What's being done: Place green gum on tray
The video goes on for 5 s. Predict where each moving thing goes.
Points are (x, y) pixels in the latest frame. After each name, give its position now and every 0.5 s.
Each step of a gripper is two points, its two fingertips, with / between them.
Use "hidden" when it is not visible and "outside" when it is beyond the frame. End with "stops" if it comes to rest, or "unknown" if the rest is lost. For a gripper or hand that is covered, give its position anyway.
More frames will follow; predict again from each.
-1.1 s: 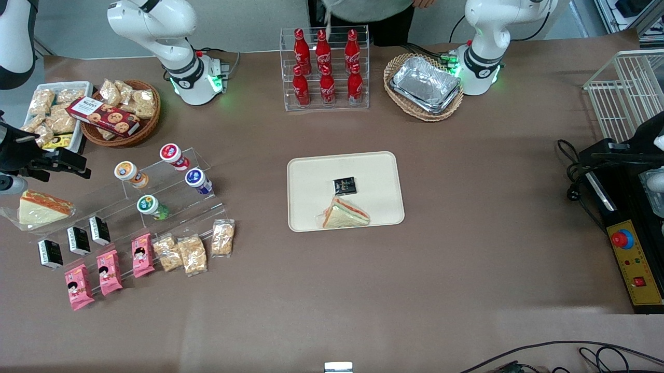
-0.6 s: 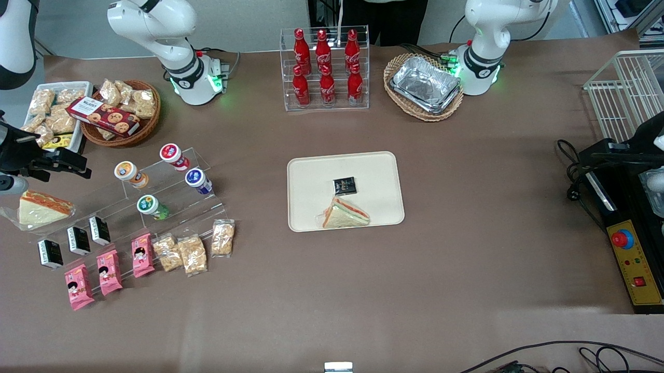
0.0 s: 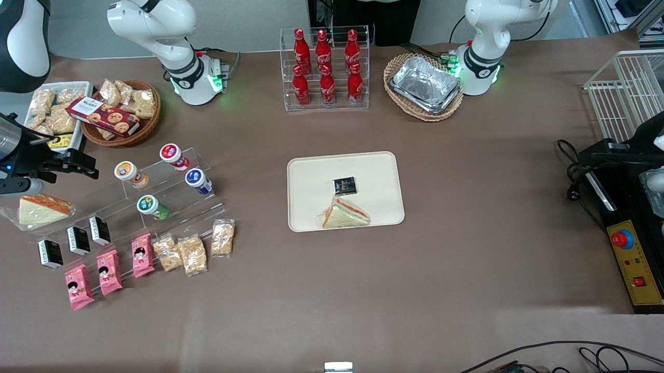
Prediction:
green gum bottle: (153, 207) (153, 207) (153, 207) (153, 207) (153, 207) (153, 207) (153, 207) (153, 207) (143, 196) (133, 181) (218, 163)
gripper: (58, 179)/(96, 175) (72, 177)/(110, 172) (97, 181)/(131, 177) (113, 190)/(145, 186) (126, 200)/(156, 196) (129, 207)/(158, 203) (135, 207)/(163, 203) (143, 208)/(160, 205) (135, 203)/(153, 200) (119, 178)/(140, 175) (204, 153)/(226, 151)

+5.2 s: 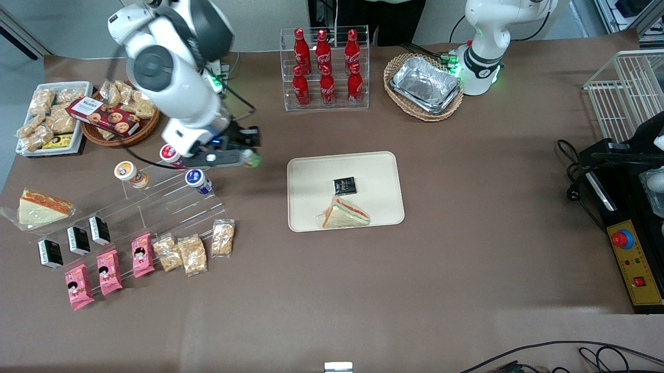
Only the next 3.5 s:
green gum bottle: (247, 157) (291, 161) (303, 163) stops
gripper: (235, 151)/(256, 149) (288, 153)/(305, 152) (295, 163)/(311, 162) (296, 163)/(314, 162) (292, 163)/(317, 161) (285, 164)/(312, 163) (181, 169)/(215, 165) (81, 178)/(116, 170)

